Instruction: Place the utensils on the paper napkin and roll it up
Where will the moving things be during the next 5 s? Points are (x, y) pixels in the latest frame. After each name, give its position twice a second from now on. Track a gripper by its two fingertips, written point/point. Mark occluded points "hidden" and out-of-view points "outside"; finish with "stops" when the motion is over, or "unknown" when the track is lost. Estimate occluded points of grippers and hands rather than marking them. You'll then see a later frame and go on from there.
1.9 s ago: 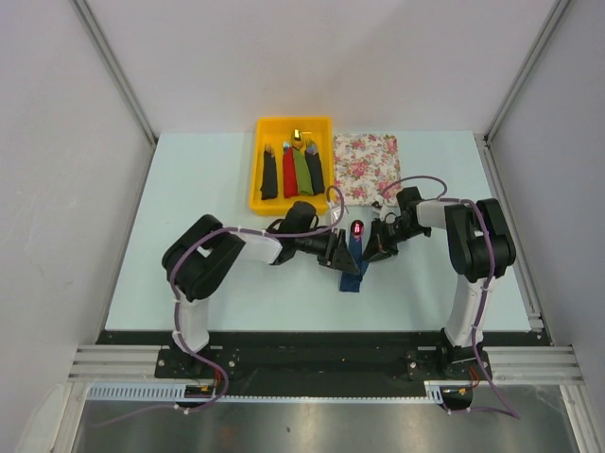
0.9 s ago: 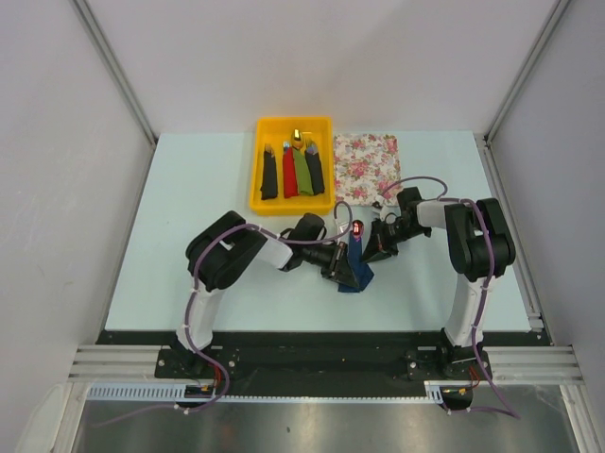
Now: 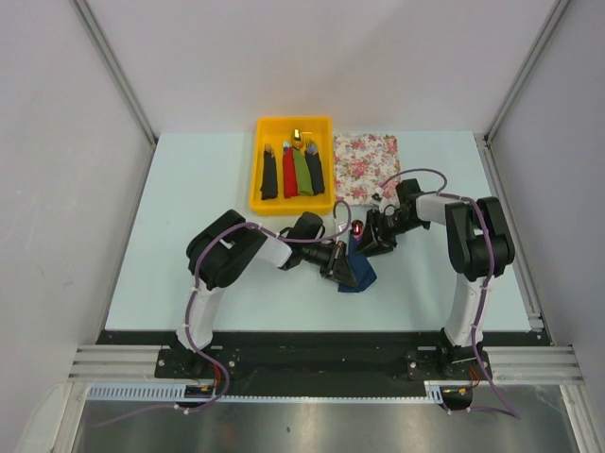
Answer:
blue napkin roll with utensils: (356, 261) (351, 257) (346, 252) (342, 234) (331, 214) (319, 227) (311, 246) (307, 250) (303, 242) (302, 229) (300, 228)
robot's left gripper: (356, 284)/(356, 284) (355, 283)/(356, 283) (324, 240)/(333, 241) (301, 216)/(315, 220) (276, 184)/(295, 201) (285, 211)/(290, 237) (307, 234)/(304, 258) (311, 243)/(311, 247) (304, 231)/(304, 231) (302, 221)/(302, 221) (304, 226)/(304, 226)
robot's right gripper: (355, 252)/(363, 256) (355, 255)/(355, 255) (351, 243)/(351, 243) (347, 232)/(347, 232) (332, 201)/(332, 201) (320, 220)/(320, 220) (308, 240)/(308, 240) (307, 241)/(307, 241) (314, 260)/(319, 225) (329, 235)/(330, 234) (320, 234)/(320, 234)

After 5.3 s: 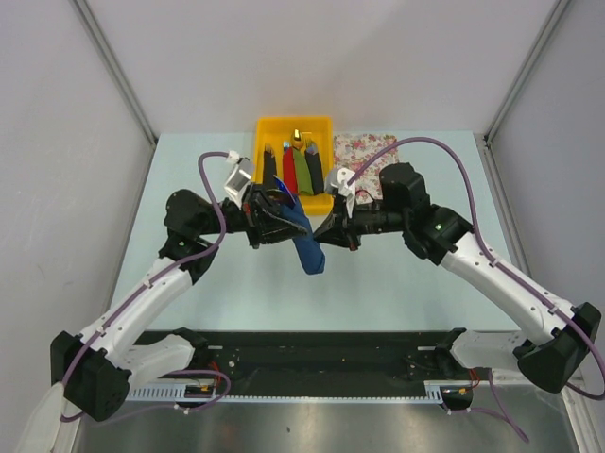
blue napkin roll with utensils: (300, 227) (298, 199) (299, 193) (300, 194) (300, 192) (296, 178) (295, 175) (295, 179) (298, 186) (299, 191) (300, 192)
robot's left gripper: (309, 228)/(309, 228) (296, 190)/(296, 190) (296, 183)/(296, 183) (297, 187)/(297, 187) (297, 183)/(297, 183) (290, 166)/(290, 166) (295, 165)/(295, 165) (299, 174)/(299, 174) (305, 182)/(305, 182) (308, 187)/(308, 187) (310, 189)/(310, 189)
robot's right gripper: (311, 237)/(311, 237) (333, 224)/(345, 200) (321, 226)/(325, 218) (324, 223)/(324, 223) (331, 223)/(333, 218) (334, 209)/(343, 194) (307, 213)/(317, 194) (311, 211)/(321, 189) (311, 213)/(319, 193) (309, 219)/(312, 210) (304, 222)/(305, 218)

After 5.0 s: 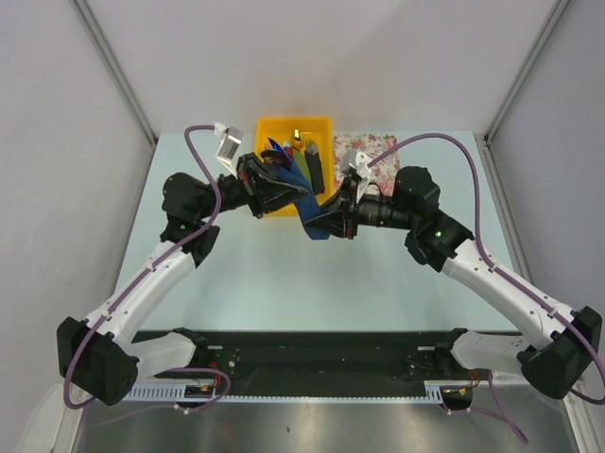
blue napkin roll with utensils: (300, 193) (302, 178) (304, 166) (302, 160) (304, 155) (307, 151) (301, 152) (287, 159) (278, 166) (277, 171) (276, 174)
robot's left gripper: (310, 189)/(310, 189) (297, 173)/(302, 187) (300, 177)/(304, 183) (307, 178)/(308, 179) (311, 177)/(311, 177) (313, 172)/(313, 172) (304, 166)/(304, 166) (283, 173)/(283, 173) (279, 179)/(279, 179) (278, 184)/(280, 182) (274, 183)/(281, 180)
robot's right gripper: (304, 221)/(305, 219) (305, 210)/(305, 209) (301, 198)/(301, 198) (300, 194)/(300, 193) (301, 188)/(302, 188) (304, 189)/(312, 178) (344, 172)/(362, 166) (349, 176)/(366, 172) stops

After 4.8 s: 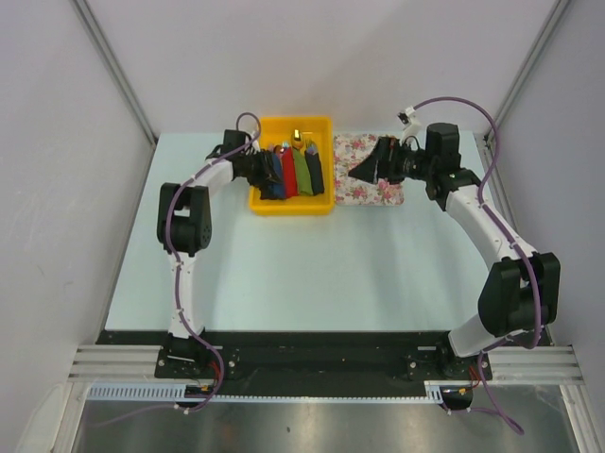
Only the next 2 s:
robot's left gripper: (277, 184)/(280, 182) (271, 179)/(279, 176) (271, 165)/(277, 164) (271, 182)/(275, 182) (268, 189)/(274, 188)

